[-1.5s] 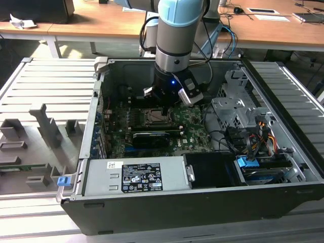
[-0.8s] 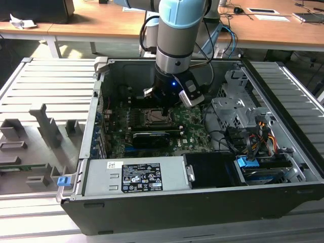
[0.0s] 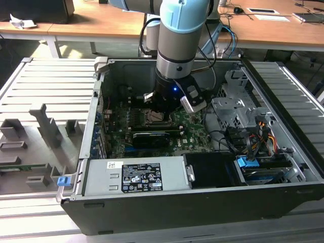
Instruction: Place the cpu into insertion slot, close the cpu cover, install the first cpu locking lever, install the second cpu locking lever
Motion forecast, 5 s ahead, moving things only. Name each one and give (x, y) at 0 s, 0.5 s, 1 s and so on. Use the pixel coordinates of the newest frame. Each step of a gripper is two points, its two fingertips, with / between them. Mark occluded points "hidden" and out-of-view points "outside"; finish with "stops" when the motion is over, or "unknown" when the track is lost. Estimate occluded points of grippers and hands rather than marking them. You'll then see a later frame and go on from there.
gripper: (165, 120)/(165, 120) (165, 121)/(165, 121) (165, 122)/(165, 122) (164, 122)/(164, 122) (161, 122)/(161, 123) (156, 121)/(156, 121) (150, 121)/(150, 121) (149, 122)/(149, 122) stops

